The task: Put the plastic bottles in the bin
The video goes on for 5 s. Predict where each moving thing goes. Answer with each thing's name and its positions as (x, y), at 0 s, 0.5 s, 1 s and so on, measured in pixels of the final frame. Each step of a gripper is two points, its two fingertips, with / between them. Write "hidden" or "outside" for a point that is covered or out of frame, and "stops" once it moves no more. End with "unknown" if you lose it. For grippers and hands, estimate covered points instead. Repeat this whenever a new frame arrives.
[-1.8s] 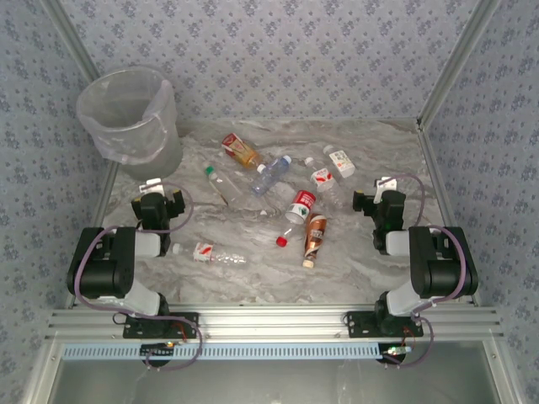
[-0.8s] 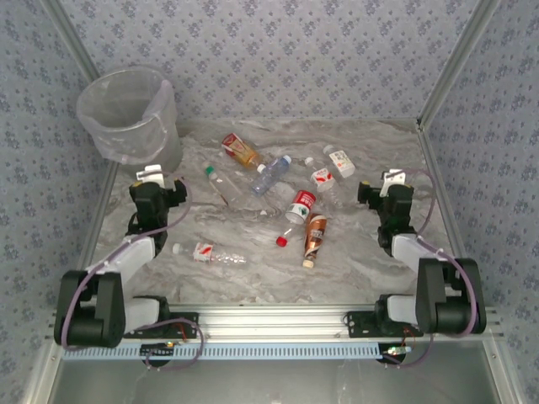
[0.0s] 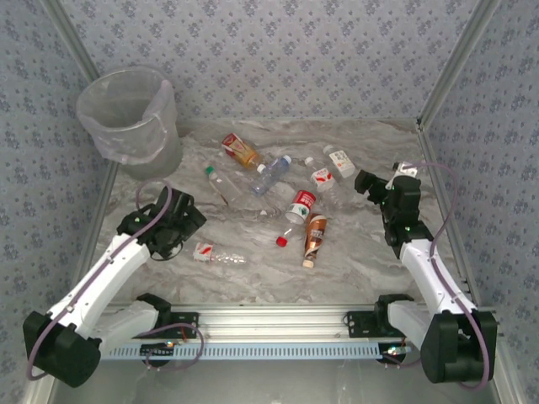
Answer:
small clear bottle with red and white label: (211, 254) (211, 254) (211, 254) (211, 254) (201, 212) (191, 170) (182, 128) (134, 81) (125, 85) (133, 98) (137, 106)
robot's left gripper: (172, 243)/(196, 220) (189, 265)/(204, 237) (194, 267)/(203, 238) (196, 259)/(201, 241) (191, 240)/(200, 225) (188, 183)/(201, 171) (158, 115)/(174, 103) (99, 64)/(117, 52) (93, 71)/(111, 58) (113, 94)/(130, 83) (119, 111)/(141, 97)
robot's right gripper: (365, 173)/(392, 183) (364, 178)/(392, 187) (362, 179)/(391, 186) (357, 182)/(386, 188) (356, 182)/(385, 188) (353, 174)/(383, 179) (346, 163)/(377, 164) (340, 167)/(372, 167) (342, 170)/(375, 172) (342, 177)/(374, 178) (341, 181)/(373, 182)

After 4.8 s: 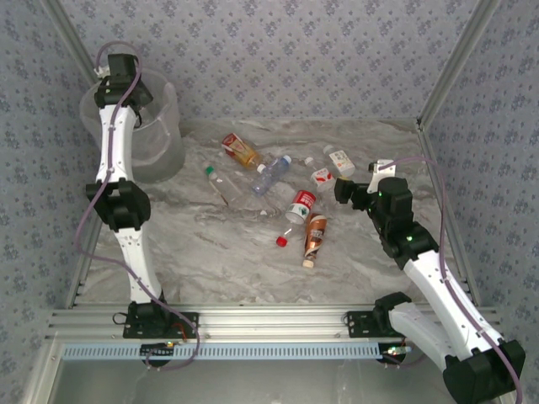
small clear bottle with red and white label: (137, 106) hidden hidden hidden hidden hidden hidden hidden hidden hidden (139, 142)
brown coffee bottle: (314, 239) (314, 239) (314, 239) (314, 239) (315, 239) (315, 238) (316, 237) (318, 235) (323, 227) (309, 205) (284, 184)
red-capped water bottle: (296, 215) (296, 215) (296, 215) (296, 215) (296, 214) (296, 214) (288, 212) (278, 210) (266, 205) (264, 207) (266, 214)
robot's left gripper: (118, 108)/(138, 96) (120, 113)/(145, 97) (121, 98)/(148, 80) (137, 112)/(164, 95) (145, 120)/(169, 101) (153, 125)/(175, 106) (151, 132)/(172, 113) (150, 138)/(172, 118) (156, 138)/(178, 120) (182, 152)/(203, 138) (217, 163)/(241, 157)
robot's right gripper: (342, 179)/(374, 180) (344, 183)/(375, 187) (337, 207)/(364, 217) (317, 239)/(344, 245) (311, 251)/(338, 254) (301, 251)/(326, 252) (298, 264)/(321, 261) (307, 263)/(320, 262) (318, 254)/(328, 254) (311, 237)/(320, 235) (282, 208)/(289, 203)

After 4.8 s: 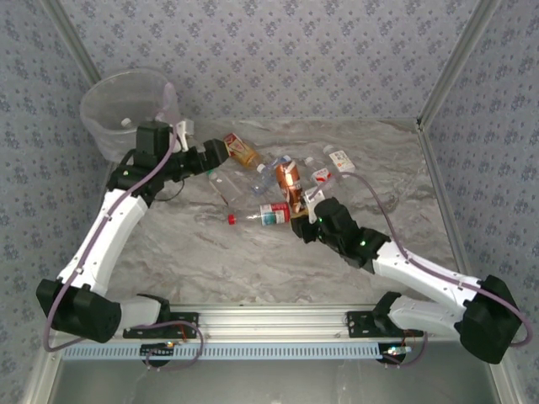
brown coffee bottle: (291, 187) (272, 180) (253, 172) (249, 171) (246, 172) (227, 155) (203, 135) (180, 114) (140, 91) (128, 95) (134, 109)
robot's left gripper: (203, 161)/(227, 151) (232, 160)/(252, 153) (248, 153)/(260, 148) (249, 151)/(257, 148) (245, 153)/(255, 150) (230, 154)/(242, 149) (195, 124)/(209, 118) (161, 96)/(176, 89) (108, 67)/(125, 57) (102, 81)/(118, 72) (116, 106)/(131, 97)
robot's right gripper: (294, 218)/(302, 214) (270, 206)/(276, 200) (259, 202)/(264, 195) (257, 200)/(263, 194) (256, 195)/(271, 183) (270, 189)/(296, 173) (289, 185)/(319, 174) (300, 181)/(330, 177) (306, 182)/(337, 178) (304, 188)/(335, 183) (305, 190)/(335, 186)

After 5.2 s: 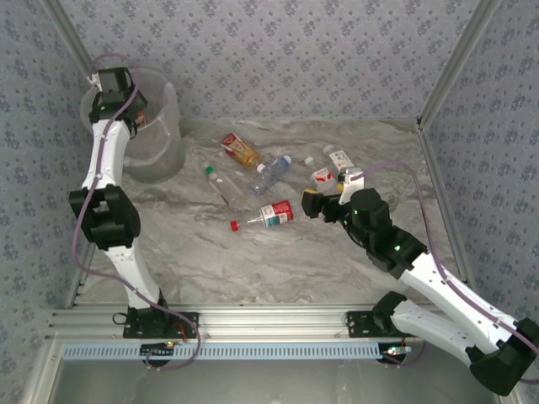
robot's left gripper: (116, 108)/(133, 97) (116, 108)/(138, 91) (126, 104)/(148, 84) (125, 99)/(145, 77) (140, 132)/(157, 110) (136, 154)/(157, 133) (139, 164)/(160, 144) (140, 165)/(160, 144) (141, 167)/(161, 146) (146, 168)/(166, 147) (159, 170)/(179, 150)
robot's right gripper: (307, 191)/(338, 187) (314, 190)/(344, 189) (316, 192)/(347, 193) (321, 198)/(351, 200) (328, 202)/(358, 203) (327, 204)/(353, 201) (325, 206)/(347, 203) (315, 206)/(338, 201) (317, 207)/(339, 202) (322, 209)/(338, 206) (323, 205)/(338, 201)

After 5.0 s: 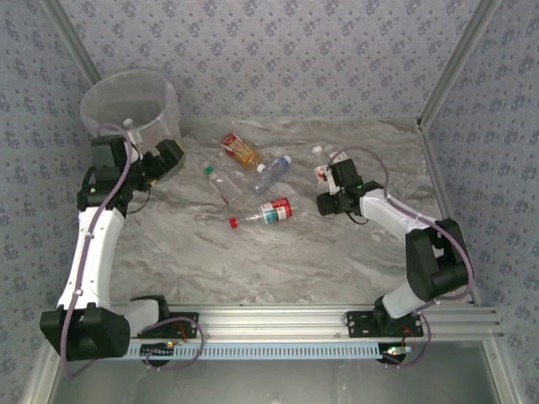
large clear bottle with red and white label: (326, 178) (313, 172) (296, 174) (278, 178) (276, 178) (274, 178) (268, 177) (252, 170) (225, 150) (193, 120) (160, 91)
robot's left gripper: (160, 170)/(179, 150) (198, 166)/(219, 153) (240, 160)/(260, 150) (263, 143)/(278, 138) (268, 148)/(276, 146) (268, 148)/(275, 146) (261, 143)/(268, 141) (238, 138)/(246, 135) (208, 122)/(218, 119) (167, 95)/(176, 91) (128, 62)/(137, 56)
robot's right gripper: (323, 205)/(338, 201) (310, 201)/(324, 196) (289, 207)/(302, 200) (278, 210)/(290, 202) (275, 209)/(287, 201) (273, 210)/(287, 201) (271, 210)/(294, 193) (289, 198)/(318, 187) (306, 187)/(335, 185) stops

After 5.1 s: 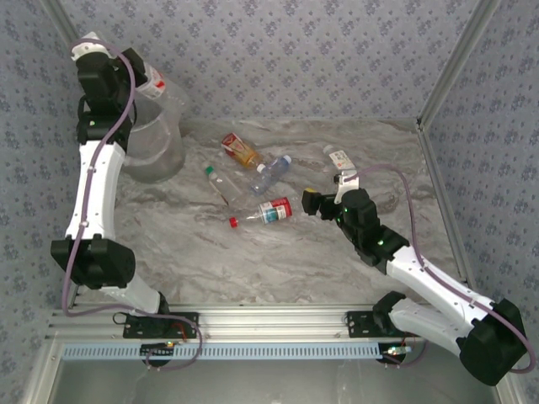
large clear bottle with red and white label: (153, 85) (136, 72) (125, 80) (122, 102) hidden hidden hidden hidden hidden hidden hidden
robot's left gripper: (120, 60)/(129, 53) (91, 48)/(98, 40) (87, 55)/(96, 48) (92, 79)/(102, 75) (95, 90)/(125, 83) (116, 85)/(147, 76) (124, 67)/(156, 55) (162, 88)/(194, 79) (158, 117)/(188, 106) (145, 142)/(176, 129) (132, 155)/(163, 140)
robot's right gripper: (308, 190)/(339, 188) (308, 191)/(338, 189) (308, 192)/(338, 189) (307, 194)/(336, 191) (306, 196)/(336, 192) (309, 195)/(339, 191) (327, 191)/(357, 193) (336, 193)/(365, 194) (339, 188)/(367, 189) (340, 185)/(366, 185) (341, 182)/(366, 178)

